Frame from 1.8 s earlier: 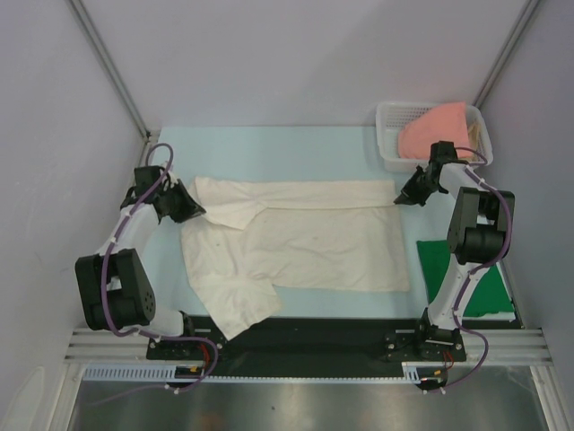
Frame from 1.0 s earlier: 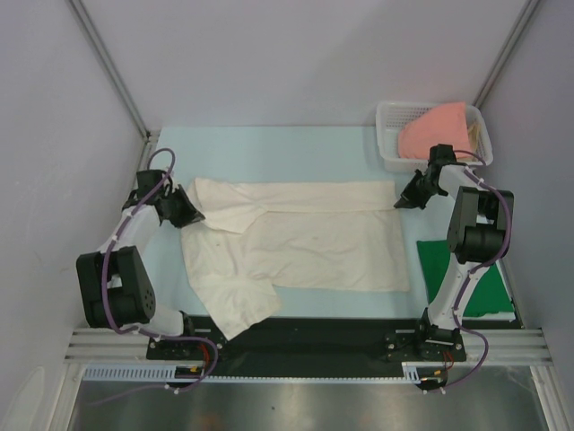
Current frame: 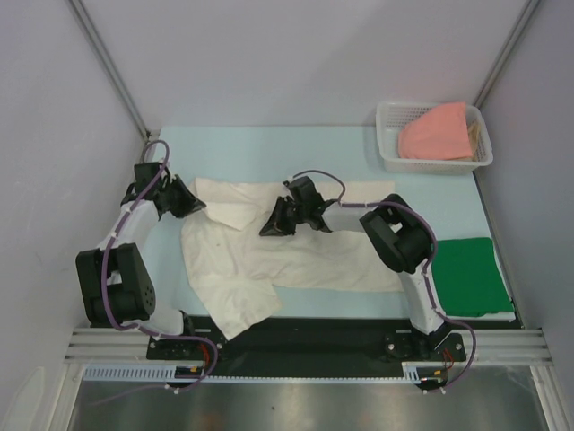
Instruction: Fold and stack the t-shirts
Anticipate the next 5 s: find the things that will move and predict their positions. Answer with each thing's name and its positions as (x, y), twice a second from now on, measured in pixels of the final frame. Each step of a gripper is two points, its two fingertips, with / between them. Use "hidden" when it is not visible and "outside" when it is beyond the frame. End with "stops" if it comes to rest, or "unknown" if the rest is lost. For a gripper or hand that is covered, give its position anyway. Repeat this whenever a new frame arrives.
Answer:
robot's left gripper: (204, 205)/(204, 205) (206, 193)/(206, 193) (206, 190)/(206, 190) (207, 190)/(207, 190) (207, 200)/(207, 200) (211, 233)/(211, 233) (193, 248)/(208, 233) (182, 176)/(195, 166) (190, 178)/(197, 170) (196, 183)/(199, 179) (192, 181)/(192, 181)
robot's right gripper: (262, 233)/(262, 233) (247, 224)/(248, 225) (243, 221)/(247, 224) (242, 222)/(242, 222) (248, 226)/(248, 226) (265, 232)/(265, 232) (271, 236)/(278, 238) (312, 191)/(323, 196) (327, 195)/(338, 201) (328, 194)/(339, 199) (336, 197)/(345, 202)

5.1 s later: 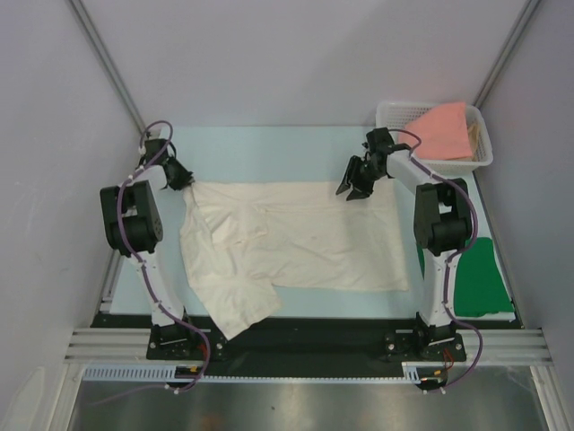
robot's left gripper: (191, 183)/(193, 181) (162, 183)/(181, 169) (193, 242)/(211, 231) (173, 199)/(195, 188) (169, 213)/(189, 201) (190, 283)/(199, 273) (200, 316)/(208, 305) (202, 312)/(203, 312) (202, 306)/(202, 306) (204, 289)/(204, 289) (206, 286)/(206, 286)
robot's right gripper: (337, 194)/(347, 199) (359, 195)/(375, 201) (344, 223)/(366, 226) (363, 203)/(385, 211) (361, 216)/(383, 223) (343, 242)/(366, 246) (354, 242)/(377, 249) (367, 251)/(388, 260) (395, 279)/(403, 286) (401, 278)/(406, 283) (402, 282)/(407, 288)

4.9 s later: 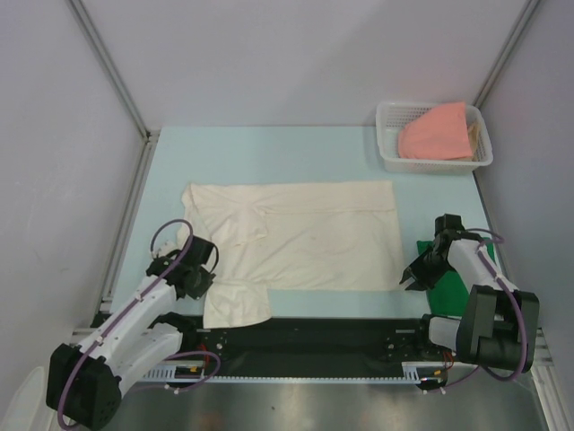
cream t-shirt: (283, 244) (283, 244) (283, 243) (283, 243) (283, 235) (285, 226) (288, 219) stops
robot's left gripper: (206, 287)/(206, 287) (207, 283)/(207, 283) (208, 280)/(208, 280) (208, 279)/(208, 279) (205, 266)/(205, 266) (204, 232)/(204, 232) (198, 214)/(198, 214) (198, 215)/(198, 215) (198, 212)/(198, 212) (201, 206)/(201, 206) (203, 204)/(203, 204)
robot's right gripper: (402, 282)/(406, 287) (399, 283)/(407, 291) (401, 285)/(406, 292) (403, 289)/(405, 290) (404, 280)/(404, 280) (408, 251)/(408, 251) (402, 230)/(402, 230) (399, 223)/(399, 223) (396, 218)/(396, 218) stops

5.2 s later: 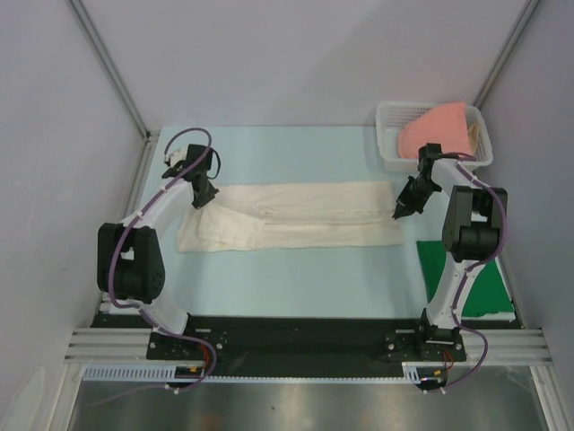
robot's left gripper: (204, 201)/(204, 201) (183, 197)/(201, 187) (199, 227)/(216, 218) (196, 221)/(207, 215) (198, 221)/(209, 216) (202, 220)/(210, 216) (207, 216)/(208, 215) (209, 209)/(209, 209) (196, 212)/(209, 206) (180, 216)/(194, 207) (187, 259)/(198, 244)
robot's right gripper: (395, 217)/(395, 217) (384, 196)/(400, 204) (333, 207)/(347, 212) (261, 223)/(273, 229) (258, 225)/(264, 229) (256, 226)/(261, 229) (257, 226)/(258, 226) (263, 220)/(263, 220) (265, 217)/(273, 221) (331, 197)/(350, 204) (348, 231)/(368, 239)

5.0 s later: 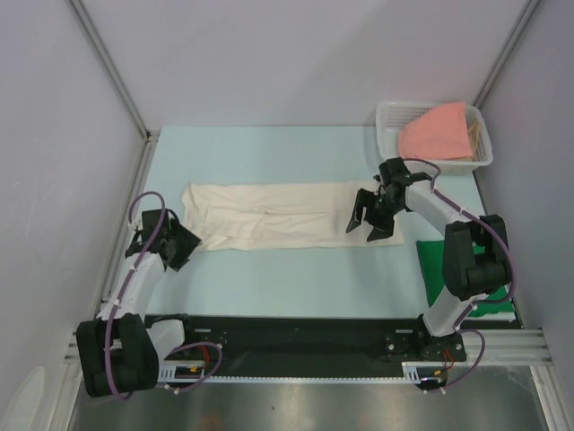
cream t-shirt: (290, 216) (290, 216) (291, 216) (289, 214) (286, 217) (276, 232) stops
robot's left gripper: (187, 259)/(198, 243) (178, 258)/(186, 243) (180, 240)/(180, 240) (176, 224)/(176, 224) (176, 198)/(176, 198) (190, 167)/(190, 167) (153, 165)/(169, 152) (179, 195)/(190, 186) (187, 194)/(196, 185) (190, 189)/(194, 186) (194, 176)/(194, 176)
robot's right gripper: (348, 231)/(367, 239) (366, 230)/(385, 243) (382, 234)/(393, 245) (382, 238)/(391, 249) (364, 263)/(364, 263) (313, 313)/(319, 316) (308, 256)/(329, 264) (364, 238)/(374, 242) (364, 253)/(376, 257) (355, 257)/(367, 261) (356, 263)/(356, 263)

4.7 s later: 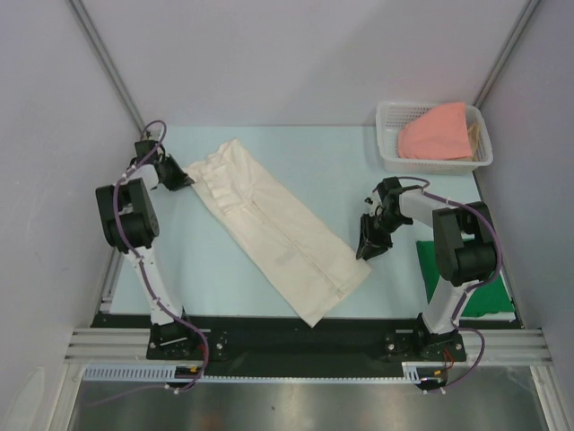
cream t-shirt: (275, 233) (275, 230) (276, 228) (276, 228) (275, 228) (275, 228) (275, 228) (275, 228) (275, 228) (272, 210) (268, 197)
robot's left gripper: (193, 183)/(193, 182) (200, 168)/(200, 168) (231, 153)/(231, 153) (194, 160)/(213, 149) (248, 276)/(259, 273) (246, 313)/(257, 308) (245, 322)/(257, 313) (251, 318)/(258, 313) (253, 316)/(254, 315) (261, 286)/(261, 286) (233, 232)/(233, 232)
robot's right gripper: (358, 257)/(363, 259) (351, 270)/(351, 270) (332, 290)/(332, 290) (333, 280)/(346, 284) (341, 286)/(352, 290) (342, 287)/(353, 291) (341, 289)/(352, 293) (335, 291)/(347, 296) (330, 293)/(337, 296) (325, 271)/(325, 271) (303, 202)/(303, 202)

